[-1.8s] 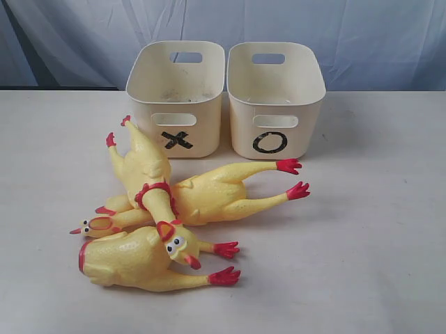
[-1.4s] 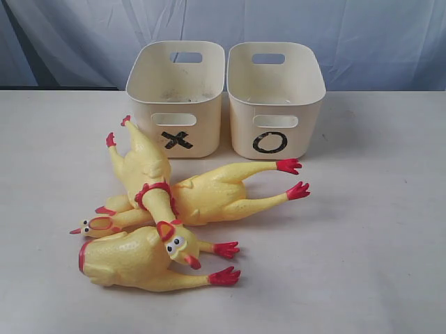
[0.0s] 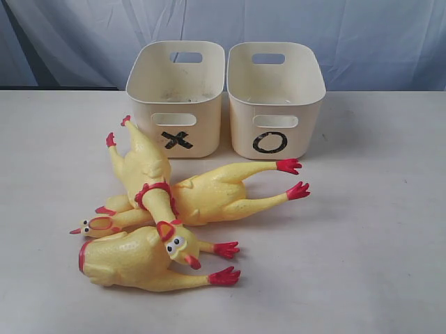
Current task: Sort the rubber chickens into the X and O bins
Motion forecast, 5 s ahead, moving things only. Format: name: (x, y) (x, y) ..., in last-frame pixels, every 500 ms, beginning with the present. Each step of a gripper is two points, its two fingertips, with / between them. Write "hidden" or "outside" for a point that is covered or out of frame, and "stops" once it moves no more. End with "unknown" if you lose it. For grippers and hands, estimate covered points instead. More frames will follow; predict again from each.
whole rubber chicken: (150, 181) (150, 181) (150, 181) (150, 181) (150, 181) (150, 181) (150, 181) (150, 181) (150, 181) (150, 181) (138, 184)
robot's right gripper: outside outside outside outside (359, 130)/(359, 130) (272, 128)/(272, 128) (165, 197)/(177, 189) (133, 211)/(180, 196) (132, 226)/(178, 213) (133, 233)/(180, 221) (147, 232)/(170, 227)

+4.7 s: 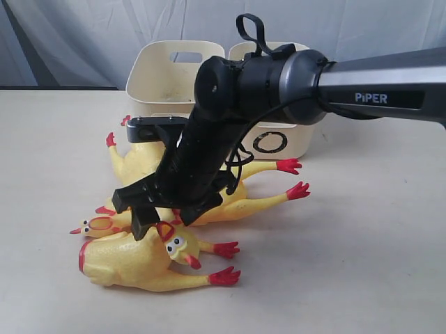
whole rubber chicken: (150, 181) (137, 184) (132, 177) (123, 143) (142, 102) (203, 85) (264, 67) (298, 61) (293, 72) (291, 76) (289, 76)
robot's right gripper: (134, 235)/(181, 223) (149, 232)/(168, 227) (147, 232)/(166, 228) (138, 208)/(158, 204) (175, 126)/(195, 126) (278, 84)/(296, 85) (318, 111)/(334, 106) (305, 115)/(321, 111) (302, 119)/(318, 116) stops

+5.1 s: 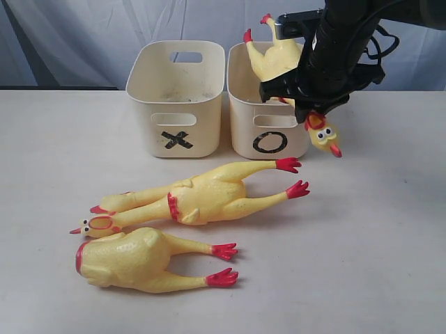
whole rubber chicken: (289, 76) (288, 89) stops
robot's right gripper: (298, 120)/(317, 116) (290, 116)/(321, 111) (280, 102)/(327, 95) (279, 72)/(330, 67) (251, 60)/(302, 61) (267, 21)/(321, 20) outside outside outside outside outside

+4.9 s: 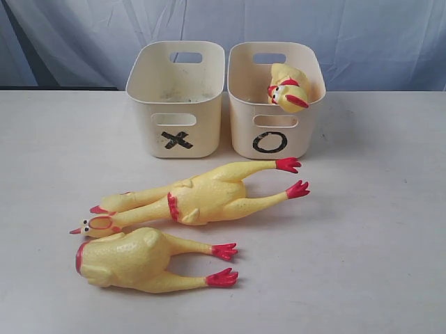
headless rubber chicken body: (141, 262) (141, 262) (141, 262) (141, 262) (141, 262) (141, 262) (142, 262) (143, 262) (147, 267) (150, 269) (151, 264)
robot's left gripper: outside outside outside (62, 173)/(65, 178) (112, 221)/(113, 223) (132, 211)/(133, 260) (132, 222)/(139, 272) (141, 231)/(147, 280) (143, 243)/(146, 274) (150, 263)/(150, 294) (148, 253)/(154, 280)

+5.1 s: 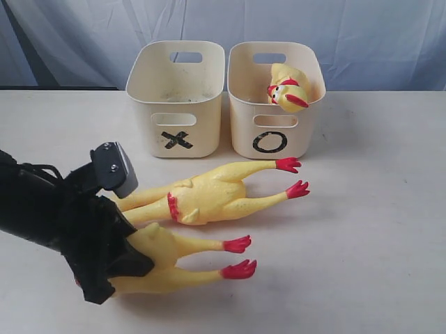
headless rubber chicken body: (151, 263) (140, 191) (139, 127) (150, 70) (162, 36) (172, 51) (175, 90) (177, 112) stops
robot's left gripper: (145, 248)/(153, 274) (132, 173)/(150, 189) (119, 100)/(142, 111) (125, 34)/(149, 40) (149, 19)/(171, 20) (161, 47)/(180, 48) (155, 68)/(176, 70) (150, 68)/(183, 71) (149, 33)/(184, 38) (133, 25)/(162, 45) (102, 110)/(120, 130)

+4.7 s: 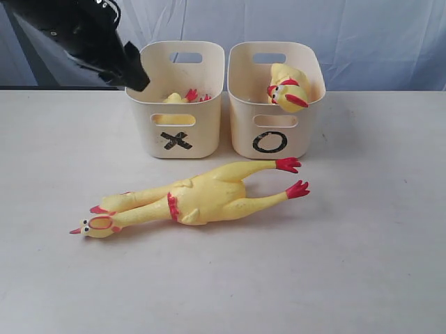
robot's left gripper: (122, 61)/(147, 84) (91, 138)/(108, 158) (79, 190)/(96, 214) (84, 244)/(100, 273) (60, 212)/(82, 241) (43, 196)/(71, 221) (10, 215)/(47, 227) outside outside outside outside
robot's right gripper: outside outside outside outside (366, 286)/(366, 285) (291, 198)/(291, 197) (170, 199)/(171, 198) (152, 219)/(152, 218) (116, 223)/(116, 223) (108, 217)/(108, 217) (103, 217)/(103, 217)

